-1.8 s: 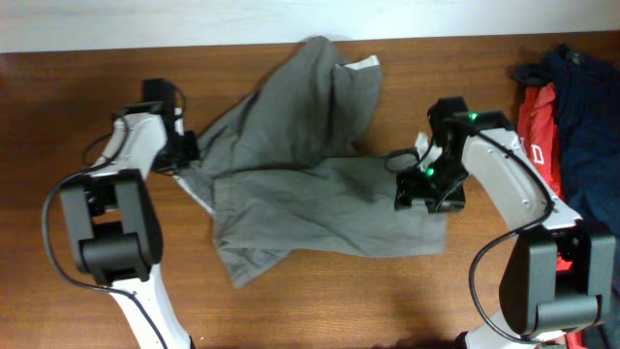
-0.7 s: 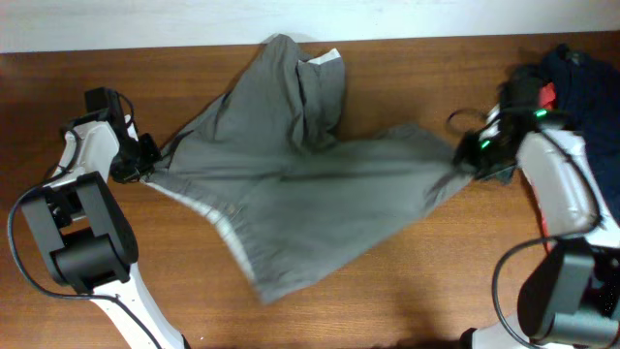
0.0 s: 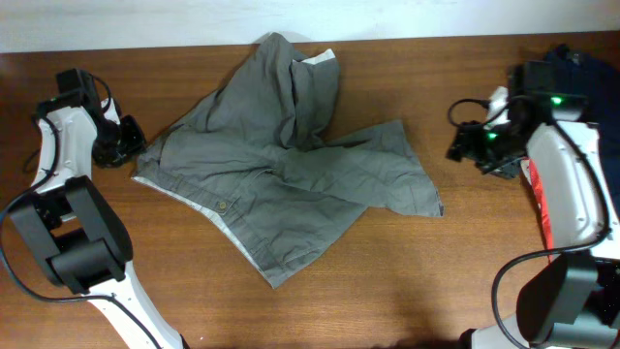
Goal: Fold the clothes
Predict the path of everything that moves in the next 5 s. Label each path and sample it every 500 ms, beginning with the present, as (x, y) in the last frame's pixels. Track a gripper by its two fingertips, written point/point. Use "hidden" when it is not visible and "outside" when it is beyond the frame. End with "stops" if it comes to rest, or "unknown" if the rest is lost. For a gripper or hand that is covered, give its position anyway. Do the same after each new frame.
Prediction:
grey shorts: (283, 164) (283, 164) (283, 164) (283, 166) (283, 170) (283, 177) (281, 180) (292, 186) (309, 193) (324, 199) (324, 199)
robot's left gripper: (136, 156)/(147, 149) (188, 158)/(193, 156) (238, 201)/(249, 202) (248, 250)/(283, 254) (256, 266)/(277, 268) (242, 297)/(242, 297) (224, 298)/(224, 298) (224, 297)/(224, 297) (224, 295)/(224, 295) (212, 293)/(231, 288) (211, 181)/(233, 173)
robot's right gripper: (443, 155)/(475, 166) (421, 161)/(456, 169) (420, 164)/(457, 173) (420, 164)/(457, 173) (420, 165)/(457, 174) (419, 153)/(456, 161) (386, 152)/(421, 152) (395, 151)/(397, 151) (443, 138)/(443, 138) (462, 140)/(480, 146) (427, 140)/(448, 144)

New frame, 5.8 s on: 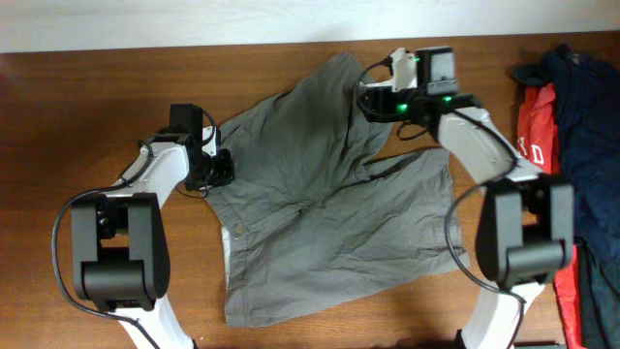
robot's left gripper: (224, 179)/(230, 177) (224, 181)/(230, 179) (223, 180)/(230, 178) (212, 179)/(220, 176) (200, 175)/(215, 169) (200, 175)/(215, 169) (201, 174)/(215, 167) (201, 174)/(215, 167) (201, 173)/(215, 167) (200, 172)/(215, 165) (197, 162)/(212, 155)
robot's right gripper: (358, 101)/(382, 99) (357, 105)/(378, 107) (398, 105)/(398, 105) (434, 121)/(440, 124) (405, 96)/(431, 100) (385, 114)/(386, 114) (422, 121)/(438, 124) (413, 105)/(425, 108) (440, 131)/(443, 132) (404, 117)/(420, 118) (402, 123)/(402, 123)

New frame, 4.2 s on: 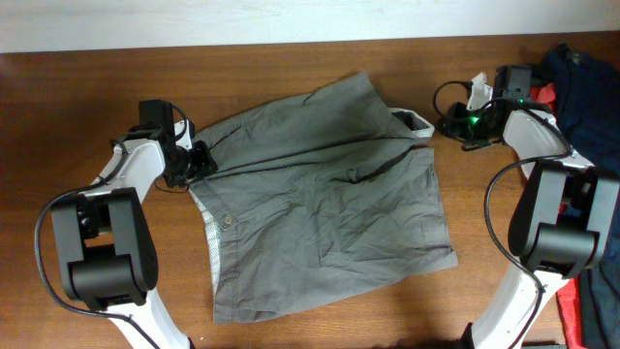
grey shorts: (319, 198) (319, 198) (319, 198) (319, 198) (319, 198) (334, 192) stops
robot's left gripper: (200, 173)/(215, 166) (198, 167)/(213, 160) (197, 161)/(212, 155) (197, 159)/(212, 152) (197, 159)/(213, 152) (197, 159)/(213, 152) (198, 157)/(217, 150) (199, 154)/(219, 147) (199, 154)/(219, 147) (197, 162)/(218, 157) (201, 175)/(227, 170)
robot's right gripper: (434, 124)/(443, 127) (386, 125)/(403, 122) (413, 115)/(418, 115) (389, 121)/(411, 118) (400, 106)/(400, 106) (421, 93)/(439, 97) (429, 116)/(455, 120) (428, 118)/(441, 119) (434, 131)/(436, 131) (445, 116)/(462, 122) (438, 117)/(456, 123)

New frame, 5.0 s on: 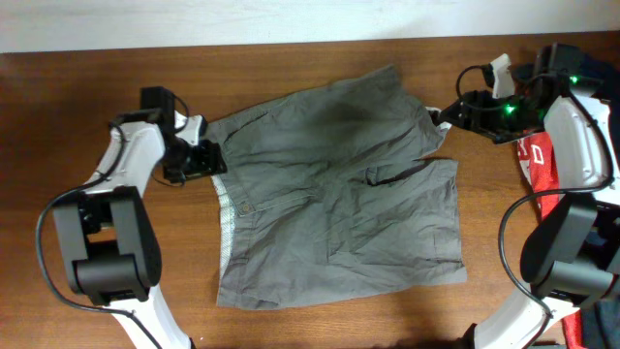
grey shorts: (334, 192) (310, 182) (286, 172) (281, 170) (281, 170) (281, 170) (283, 170) (292, 169) (301, 169) stops
robot's left gripper: (201, 175)/(227, 170) (216, 174)/(224, 173) (181, 142)/(181, 142) (167, 150)/(177, 146) (162, 157)/(177, 151) (162, 159)/(178, 152) (154, 143)/(171, 136) (152, 153)/(170, 145) (135, 163)/(158, 154) (154, 225)/(180, 213) (196, 288)/(224, 268)
robot's right gripper: (438, 117)/(456, 123) (428, 120)/(446, 125) (405, 131)/(428, 132) (394, 162)/(421, 160) (404, 172)/(404, 172) (400, 175)/(424, 175) (396, 183)/(396, 183) (421, 165)/(445, 165) (421, 162)/(460, 169) (421, 155)/(462, 162) (419, 172)/(456, 181)

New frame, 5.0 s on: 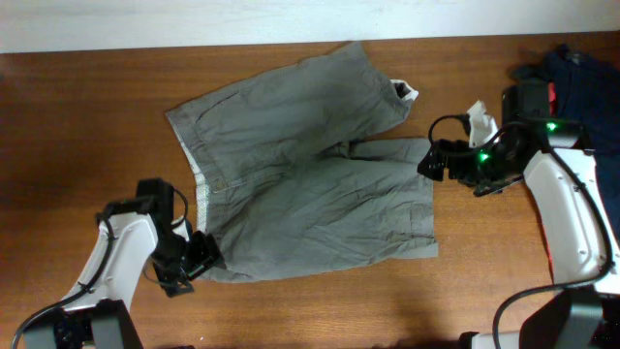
grey shorts: (305, 169) (305, 169) (305, 169) (305, 169) (305, 169) (306, 173) (312, 193) (317, 214) (318, 229) (298, 222) (287, 218)
robot's left gripper: (196, 288)/(224, 268) (197, 291)/(218, 274) (192, 280)/(209, 266) (202, 280)/(205, 278) (203, 278)/(203, 278) (203, 278)/(203, 278) (204, 271)/(204, 271) (164, 281)/(164, 281) (153, 232)/(153, 232) (156, 202)/(158, 201) (117, 217)/(151, 199)
robot's right gripper: (419, 172)/(456, 181) (415, 193)/(451, 203) (414, 195)/(451, 205) (412, 212)/(449, 230) (411, 241)/(438, 260) (422, 248)/(426, 250) (448, 225)/(448, 225) (486, 226)/(486, 226) (459, 163)/(460, 163) (403, 131)/(407, 133) (423, 138)/(430, 141)

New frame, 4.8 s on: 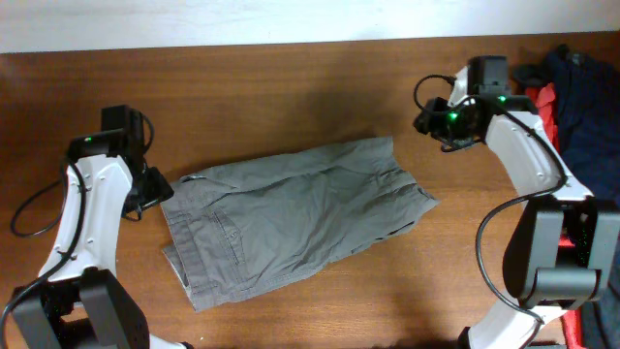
grey shorts: (287, 218) (287, 218) (302, 218) (327, 217) (330, 216) (330, 216) (330, 215) stops
robot's left gripper: (105, 224)/(152, 200) (182, 191)/(182, 191) (210, 237)/(210, 237) (217, 221)/(217, 221) (234, 220)/(234, 220) (228, 220)/(228, 220) (225, 222)/(225, 222) (218, 194)/(224, 194) (184, 189)/(213, 182) (212, 183)/(217, 183) (211, 171)/(211, 171)
robot's right gripper: (417, 123)/(436, 132) (393, 174)/(393, 174) (394, 225)/(394, 225) (414, 211)/(415, 211) (408, 174)/(408, 174) (386, 111)/(386, 111) (392, 127)/(392, 127) (387, 182)/(388, 182) (375, 187)/(386, 187) (375, 187)/(386, 187) (398, 147)/(413, 149)

